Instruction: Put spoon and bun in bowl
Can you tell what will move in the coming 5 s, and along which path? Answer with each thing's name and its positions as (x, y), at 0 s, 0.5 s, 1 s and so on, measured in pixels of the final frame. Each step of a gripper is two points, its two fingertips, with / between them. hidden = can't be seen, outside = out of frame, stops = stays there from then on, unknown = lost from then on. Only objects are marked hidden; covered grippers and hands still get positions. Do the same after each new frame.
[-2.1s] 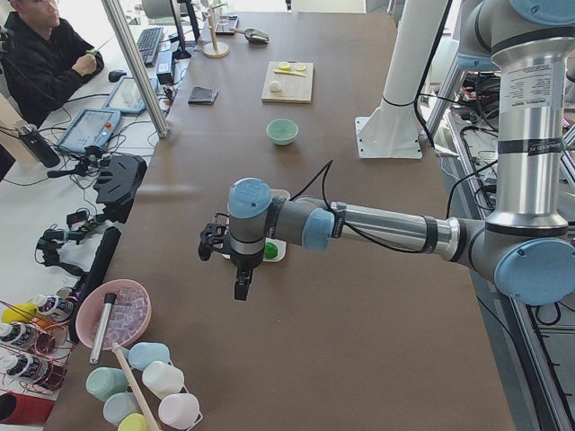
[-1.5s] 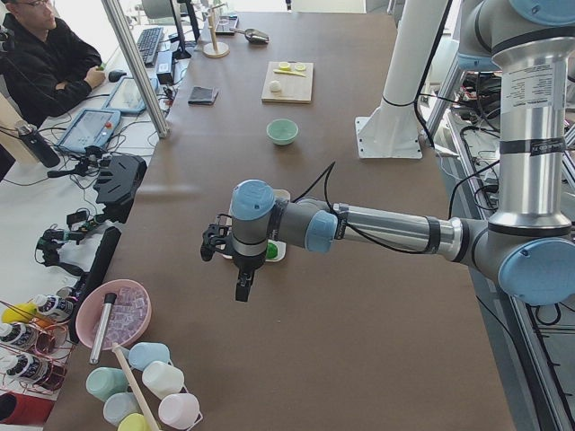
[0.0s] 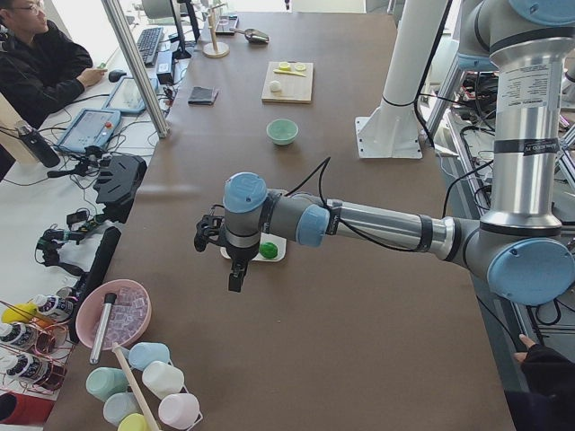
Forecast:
white spoon: hidden hidden hidden (264, 216) (264, 216) (264, 216) (264, 216) (264, 216) (264, 216) (264, 212) (256, 194)
robot's left gripper: (237, 288)/(245, 258) (230, 265)/(242, 239) (224, 218)/(237, 197) (236, 196)/(248, 178) (241, 201)/(251, 184) (242, 210)/(251, 193) (248, 215)/(258, 198) (255, 218)/(264, 202) (257, 219)/(264, 208) (260, 215)/(262, 213) (253, 199)/(253, 198)
robot's right gripper: (287, 13)/(287, 6) (286, 12)/(286, 6) (279, 9)/(278, 3) (281, 11)/(280, 5) (282, 12)/(281, 7) (279, 16)/(278, 11) (278, 24)/(275, 20) (279, 28)/(275, 23) (278, 28)/(275, 23) (278, 30)/(275, 25) (277, 33)/(274, 28)

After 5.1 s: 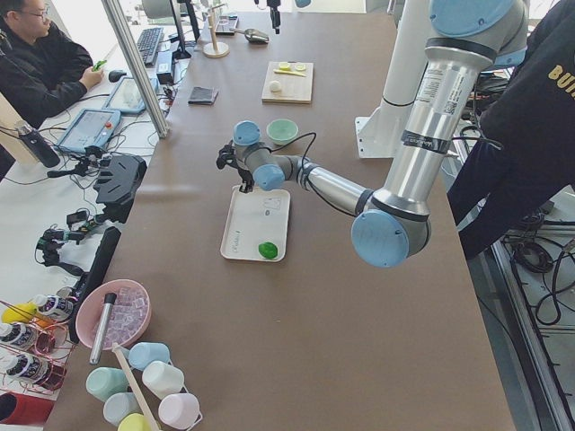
white spoon: (253, 189) (258, 167) (262, 146) (266, 129) (268, 127) (273, 126) (276, 127) (275, 130) stops
white bun: (275, 86) (275, 86) (275, 86) (275, 86) hidden hidden (264, 75) (263, 74) (262, 74) (264, 83) (268, 95)
robot's left gripper: (250, 190)/(251, 189) (248, 156)/(249, 155) (256, 138)/(257, 136) (263, 128)/(263, 126) (265, 126)/(265, 124) (269, 124)/(269, 123) (275, 126)/(276, 125) (275, 127)/(275, 125) (268, 131)/(271, 116) (239, 137)/(245, 120) (202, 161)/(216, 145)
robot's right gripper: (277, 37)/(274, 32) (277, 52)/(275, 46) (274, 75)/(274, 66) (274, 85)/(275, 75) (277, 90)/(277, 84) (271, 85)/(271, 83) (267, 78)/(267, 77) (265, 77)/(266, 76) (265, 77)/(265, 76) (267, 85)/(267, 85) (269, 97)/(269, 96)

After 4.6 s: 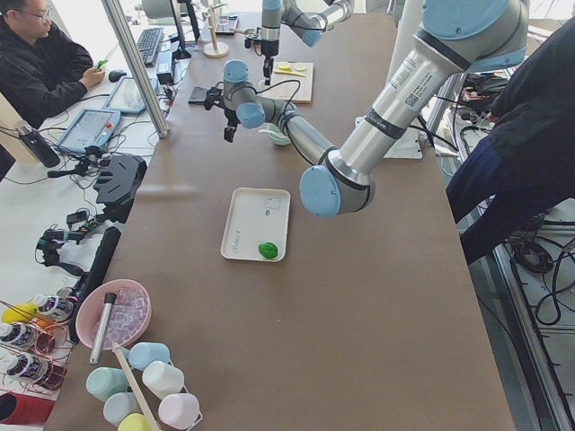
white bun: (264, 85) (269, 97) (273, 109) (277, 120) (280, 125) (283, 130) (286, 134) stops
robot's left gripper: (230, 142)/(238, 124) (199, 164)/(212, 148) (192, 172)/(206, 155) (191, 171)/(205, 154) (192, 178)/(206, 161) (184, 189)/(199, 171) (175, 222)/(191, 200) (205, 280)/(213, 251) (215, 291)/(221, 260) (240, 307)/(243, 275) (248, 312)/(250, 280)
robot's right gripper: (267, 87)/(268, 86) (268, 99)/(269, 99) (271, 116)/(271, 115) (278, 122)/(278, 120) (276, 116)/(276, 109) (270, 76)/(268, 68) (266, 40)/(265, 32) (270, 16)/(272, 9) (276, 8)/(280, 2) (279, 11)/(284, 5) (280, 14)/(284, 8)

